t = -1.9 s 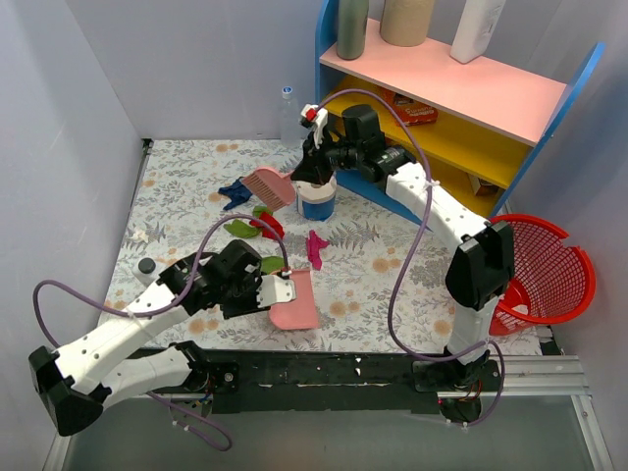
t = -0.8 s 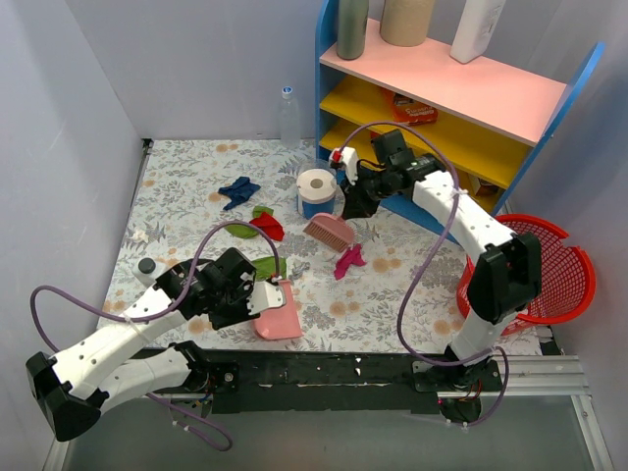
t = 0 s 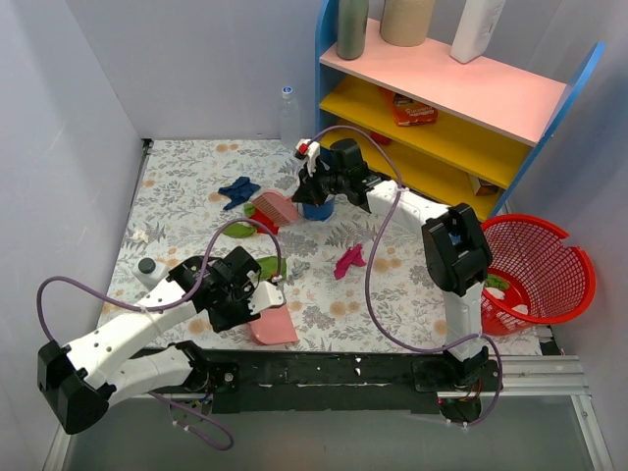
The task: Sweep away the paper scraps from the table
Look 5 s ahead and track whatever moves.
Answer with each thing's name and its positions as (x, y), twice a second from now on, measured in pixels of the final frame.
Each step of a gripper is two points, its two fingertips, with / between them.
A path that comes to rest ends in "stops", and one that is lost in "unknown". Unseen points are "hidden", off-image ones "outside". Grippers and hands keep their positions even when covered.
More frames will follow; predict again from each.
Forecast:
pink hand brush: (283, 205) (324, 221) (310, 219) (280, 239) (327, 245) (366, 241) (402, 235) (388, 251) (346, 241) (362, 215) (351, 225)
pink dustpan: (270, 317) (274, 312) (273, 315) (272, 313) (273, 313) (284, 306) (296, 298) (312, 292) (320, 284) (305, 283) (293, 282)
magenta paper scrap: (349, 261) (349, 261) (363, 266) (363, 266) (371, 265) (378, 265) (385, 265) (375, 271) (330, 282) (323, 272) (319, 272)
red paper scrap: (265, 222) (304, 237) (313, 259) (314, 262) (349, 251) (359, 248) (363, 248) (363, 247) hidden (325, 243) (324, 244)
short green paper scrap: (269, 266) (269, 266) (269, 266) (268, 268) (312, 266) (330, 269) (342, 273) (341, 277) (319, 290) (307, 284) (294, 284)
small grey paper scrap: hidden hidden (293, 272) (293, 272) (339, 274) (356, 278) (367, 281) (369, 286) (364, 309) stops
robot's left gripper: (227, 319)/(229, 328) (231, 314)/(233, 323) (231, 314)/(232, 324) (228, 313)/(230, 323) (230, 312)/(231, 322) (242, 306)/(244, 316) (255, 302)/(258, 311) (270, 296)/(273, 304) (281, 287)/(283, 295) (260, 293)/(263, 301) (249, 293)/(254, 300)
robot's right gripper: (293, 197)/(294, 196) (331, 213)/(332, 212) (323, 209)/(323, 207) (282, 227)/(283, 226) (334, 232)/(335, 232) (360, 226)/(361, 224) (400, 216)/(402, 215) (388, 245)/(389, 244) (354, 230)/(356, 229) (371, 199)/(373, 197) (342, 227)/(342, 225)

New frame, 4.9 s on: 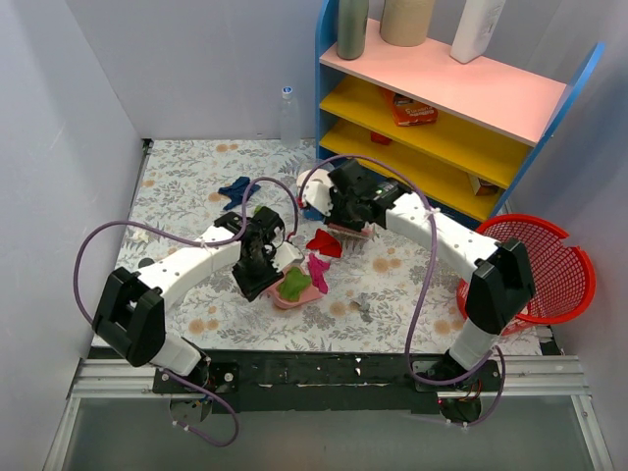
pink hand brush: (350, 225) (353, 225) (355, 225) (364, 235) (361, 243) (358, 252) (358, 252) (359, 249) (360, 243) (362, 237) (364, 231)
pink dustpan: (293, 283) (293, 281) (293, 279) (291, 280) (291, 284) (291, 288) (294, 287) (297, 286) (302, 282) (308, 278) (313, 274)
magenta paper scrap: (318, 272) (323, 273) (329, 275) (331, 276) (327, 275) (324, 273) (324, 269) (326, 263) (325, 261) (322, 260) (320, 259)
red paper scrap: (325, 243) (320, 248) (315, 253) (311, 261) (309, 265) stops
short green paper scrap: (293, 285) (296, 283) (299, 282) (300, 283) (302, 288) (304, 292) (308, 290) (312, 288) stops
small grey paper scrap: (362, 306) (362, 306) (362, 306) (360, 304) (351, 291) (342, 278) (339, 272) (339, 270) (338, 267) stops
robot's left gripper: (249, 293)/(253, 300) (263, 283)/(268, 289) (260, 284)/(264, 291) (244, 282)/(245, 291) (245, 284)/(246, 293) (247, 289)/(249, 298) (251, 288)/(254, 296) (252, 289)/(255, 297) (262, 284)/(266, 292) (263, 292)/(267, 300) (269, 289)/(273, 297)
robot's right gripper: (348, 221)/(349, 219) (328, 239)/(329, 237) (339, 211)/(340, 210) (376, 238)/(377, 236) (385, 275)/(385, 273) (361, 256)/(362, 254) (371, 229)/(372, 227) (371, 238)/(373, 237) (341, 238)/(343, 237) (359, 225)/(360, 224) (368, 222)/(369, 221)

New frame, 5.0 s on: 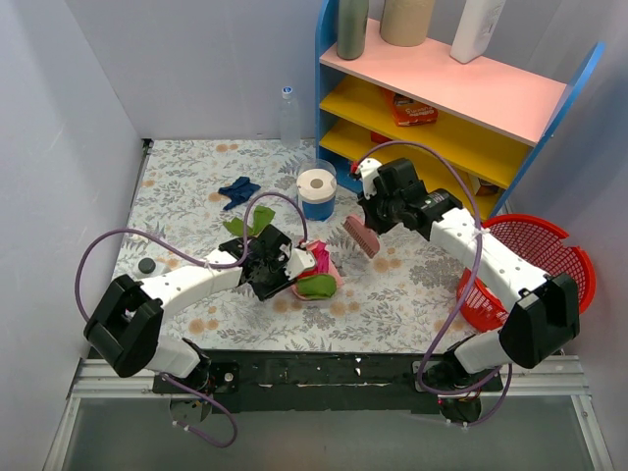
pink hand brush: (365, 231) (373, 172) (381, 121) (388, 115) (388, 102) (386, 102) (381, 101) (376, 95) (370, 87) (360, 109) (350, 133)
pink dustpan: (313, 274) (338, 243) (365, 215) (410, 213) (463, 219) (487, 218) (488, 216) (473, 196) (455, 172) (375, 235) (294, 306)
magenta paper scrap: (320, 258) (347, 230) (376, 203) (422, 204) (475, 215) hidden hidden hidden hidden hidden hidden
red paper scrap: (308, 265) (333, 236) (360, 208) (404, 207) (460, 208) (474, 203) hidden hidden (486, 277) stops
short green paper scrap: (317, 286) (340, 259) (365, 236) (406, 236) (455, 241) (487, 237) (490, 250) (495, 266) (498, 281) stops
robot's left gripper: (269, 288)/(273, 296) (285, 263)/(288, 271) (318, 239)/(322, 248) (357, 234)/(360, 244) (406, 228)/(407, 238) (446, 199)/(447, 210) (458, 174)/(454, 183) (466, 164)/(462, 173) (422, 147)/(420, 156) (311, 216)/(312, 227) (240, 319)/(243, 328)
robot's right gripper: (369, 222)/(370, 221) (386, 168)/(387, 166) (390, 118)/(392, 117) (397, 113)/(399, 112) (397, 101)/(400, 100) (395, 101)/(397, 100) (393, 100)/(395, 98) (394, 99)/(396, 98) (384, 86)/(386, 85) (366, 89)/(368, 88) (361, 129)/(363, 128)

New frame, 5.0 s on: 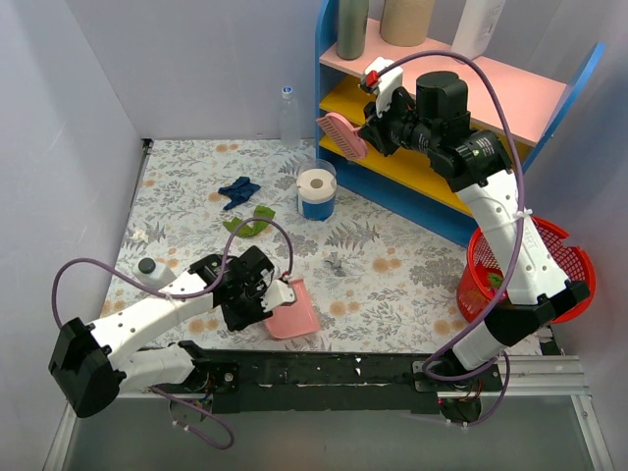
pink hand brush: (349, 134) (346, 138) (342, 142) (340, 142) (299, 147) (254, 179) (295, 210) (287, 205) (263, 187) (255, 180) (269, 198)
pink dustpan: (289, 310) (285, 308) (281, 305) (280, 309) (260, 261) (227, 257) (226, 279) (229, 289) (232, 292) stops
long bent green paper scrap: (249, 223) (249, 223) (249, 223) (249, 223) (249, 223) (251, 223) (295, 240) (315, 246) stops
dark blue paper scrap: (238, 191) (238, 191) (238, 191) (238, 191) (238, 191) (238, 191) (238, 191) (238, 191) (237, 190) (235, 188) (256, 212)
robot's left gripper: (240, 320)/(242, 329) (236, 317)/(245, 335) (237, 313)/(243, 330) (237, 320)/(240, 329) (216, 281)/(221, 291) (181, 280)/(187, 289) (178, 294)/(184, 303) (183, 309)/(188, 318) (184, 314)/(190, 323) (187, 308)/(193, 317) (190, 296)/(194, 305)
robot's right gripper: (361, 130)/(363, 128) (351, 135)/(353, 133) (350, 138)/(351, 136) (347, 139)/(349, 137) (312, 141)/(313, 140) (260, 165)/(261, 164) (292, 203)/(293, 202) (309, 203)/(310, 202) (259, 168)/(260, 167) (260, 169)/(261, 168) (298, 207)/(299, 206)

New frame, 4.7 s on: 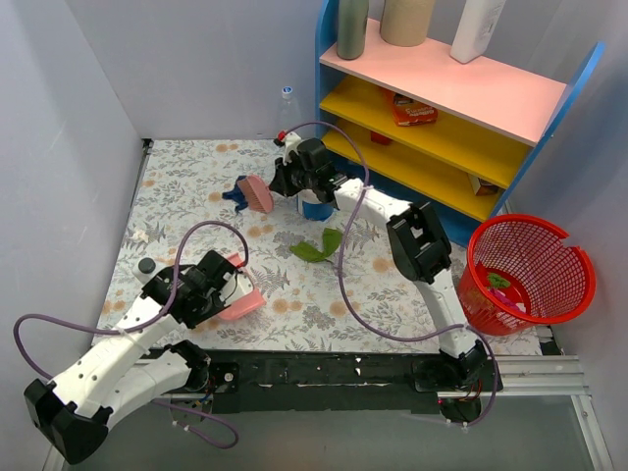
pink hand brush: (263, 190) (274, 204) (294, 213) (332, 211) (371, 217) (353, 226) (342, 221) (331, 215) (369, 227) (375, 258) (349, 268)
pink dustpan: (234, 290) (237, 292) (242, 294) (251, 298) (255, 301) (262, 299) (270, 288) (279, 276) (264, 287) (271, 299) (298, 293)
long bent green paper scrap: (318, 246) (319, 250) (322, 254) (327, 258) (329, 259) (329, 259) (318, 270) (307, 280) (295, 294) (304, 300) (318, 300)
dark blue paper scrap: (239, 193) (270, 228) (293, 254) (300, 259) (302, 260) (305, 260) (291, 269) (277, 278) (259, 292) (273, 303) (301, 295)
small grey paper scrap: (335, 264) (341, 266) (348, 268) (355, 270) (357, 271) (357, 271) (357, 271) (357, 271) (357, 271) (350, 277) (334, 287)
robot's left gripper: (188, 306)/(193, 315) (190, 300)/(195, 309) (195, 306)/(198, 316) (208, 302)/(210, 311) (213, 299)/(214, 308) (221, 300)/(223, 308) (242, 286)/(245, 294) (244, 279)/(247, 287) (218, 283)/(219, 293) (234, 292)/(235, 301) (268, 295)/(270, 303)
robot's right gripper: (273, 186)/(274, 185) (308, 213)/(309, 212) (295, 211)/(296, 210) (343, 214)/(344, 212) (376, 208)/(377, 206) (353, 222)/(354, 221) (309, 232)/(310, 231) (338, 204)/(340, 203) (384, 221)/(386, 220) (377, 249)/(378, 248) (354, 255)/(355, 255)

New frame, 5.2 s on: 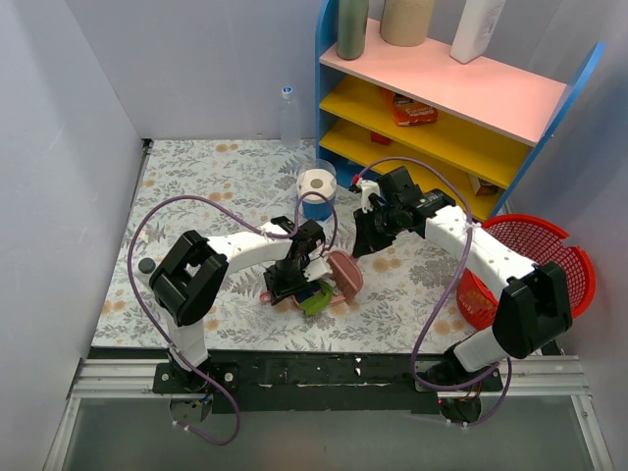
pink hand brush: (348, 268) (356, 256) (361, 242) (367, 217) (372, 174) (367, 138) (368, 120) (374, 117) (374, 119) stops
pink dustpan: (308, 288) (319, 280) (327, 272) (331, 264) (343, 244) (388, 219) (421, 204) (447, 207) (465, 210) (482, 221) (494, 229)
long bent green paper scrap: (318, 298) (327, 292) (334, 285) (340, 277) (349, 262) (391, 241) (422, 228) (444, 231) (464, 233) (486, 260) (498, 286)
dark blue paper scrap: (306, 290) (316, 283) (323, 277) (328, 271) (338, 256) (379, 234) (409, 221) (434, 224) hidden hidden hidden
small grey paper scrap: (333, 285) (343, 276) (349, 266) (355, 256) (364, 240) (407, 219) (439, 207) (462, 209) hidden hidden hidden
robot's left gripper: (272, 297)/(275, 304) (283, 294)/(286, 301) (292, 287)/(295, 294) (297, 279)/(300, 287) (304, 265)/(307, 273) (348, 237)/(351, 246) (373, 222)/(376, 231) (395, 221)/(398, 231) (414, 213)/(417, 224) (449, 200)/(450, 210) (467, 185)/(464, 193)
robot's right gripper: (355, 254)/(356, 253) (365, 244)/(366, 242) (367, 230)/(368, 228) (373, 205)/(375, 203) (381, 170)/(382, 169) (376, 123)/(378, 121) (378, 116)/(380, 115) (390, 116)/(392, 114) (389, 118)/(391, 116) stops

